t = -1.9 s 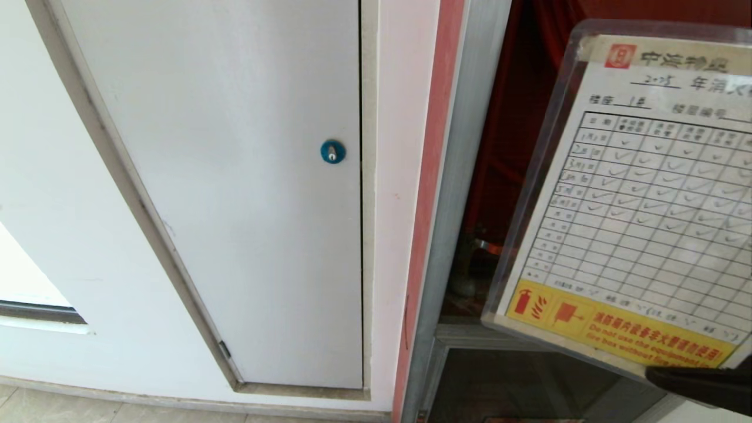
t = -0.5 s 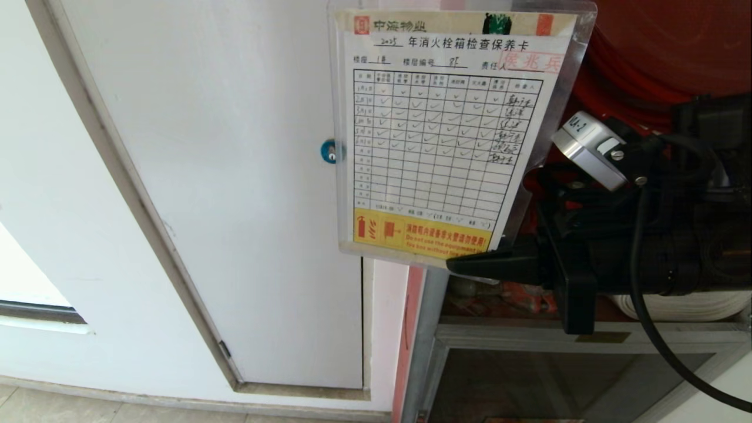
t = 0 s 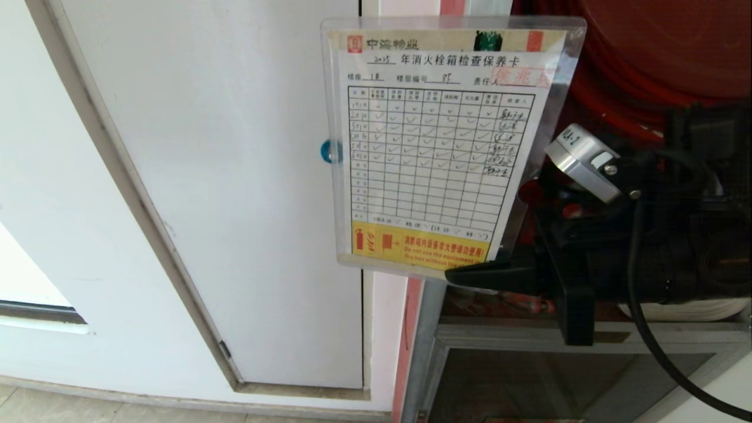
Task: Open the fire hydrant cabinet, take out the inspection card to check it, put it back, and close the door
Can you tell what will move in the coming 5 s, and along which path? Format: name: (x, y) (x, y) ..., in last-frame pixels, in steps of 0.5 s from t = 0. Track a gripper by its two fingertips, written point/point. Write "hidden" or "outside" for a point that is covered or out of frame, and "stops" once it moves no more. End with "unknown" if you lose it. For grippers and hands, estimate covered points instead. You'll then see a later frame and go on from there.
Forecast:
laminated inspection card: (444, 150) (435, 195) (450, 222) (479, 216) (509, 163) (519, 83) (522, 43) (516, 51) (508, 93) (510, 126) (534, 150)
right gripper: (445, 277)/(451, 270) (449, 313)/(455, 306) (461, 358)/(467, 351) (478, 380)/(483, 372) (488, 365)/(494, 358) (488, 324)/(494, 317) (488, 302)/(494, 295) (486, 301)/(492, 294) (486, 313)/(491, 306) (490, 323)/(496, 315) (505, 331)/(511, 324)

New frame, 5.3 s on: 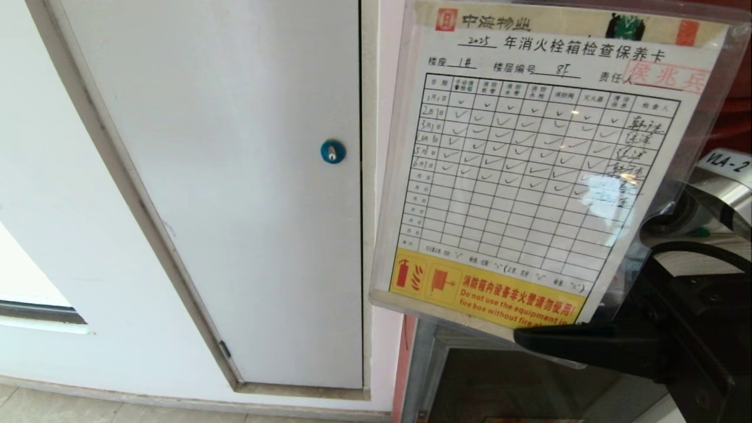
laminated inspection card: (548, 162) (583, 160) (627, 132) (644, 113) (660, 94) (664, 108) (650, 119) (617, 150) (614, 158) (622, 167) (617, 177)
right gripper: (513, 336)/(519, 329) (542, 312)/(547, 305) (573, 273)/(579, 266) (600, 247)/(606, 241) (627, 222)/(633, 216) (646, 217)/(652, 211) (669, 205)/(674, 200) (659, 194)/(663, 189) (651, 179)/(653, 174) (646, 180)/(648, 176) (634, 190)/(637, 186)

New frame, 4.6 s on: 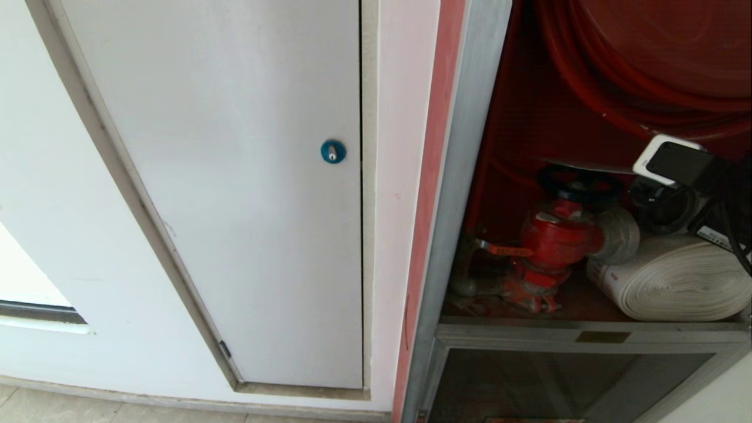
laminated inspection card: (623, 172) (616, 178) (607, 179) (600, 179) (597, 178) (596, 177) (594, 183) (596, 186) (598, 188) stops
right gripper: (644, 183)/(646, 179) (632, 192)/(634, 187) (620, 194)/(622, 189) (614, 194)/(616, 189) (610, 193)/(612, 188) (609, 195)/(611, 184) (611, 205)/(615, 176) (617, 211)/(623, 174) (622, 216)/(629, 176) (627, 226)/(634, 186) (636, 238)/(643, 198)

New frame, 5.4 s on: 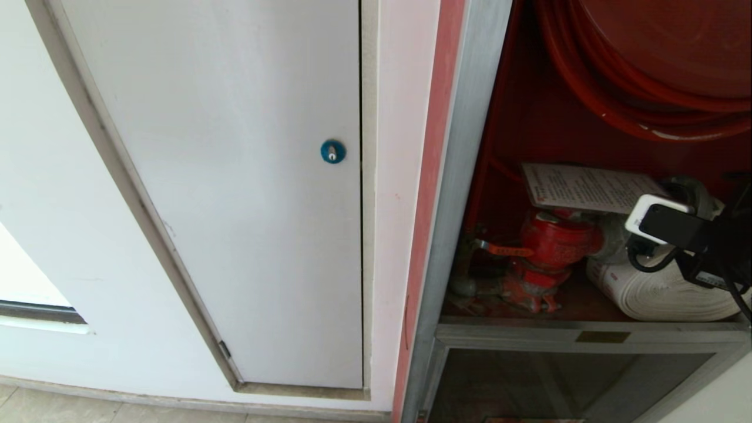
right gripper: (650, 254)/(657, 214) (693, 275)/(700, 235) outside outside outside outside outside outside outside outside outside

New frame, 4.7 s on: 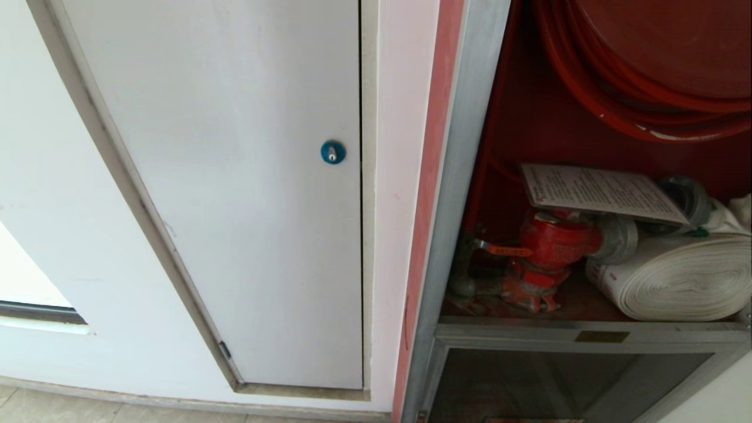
laminated inspection card: (603, 192) (603, 192) (603, 192) (592, 183) (556, 159) (533, 142) (512, 127) (501, 119) stops
frosted glass cabinet door: hidden hidden hidden hidden (745, 253) (736, 220) (726, 189) (717, 170) stops

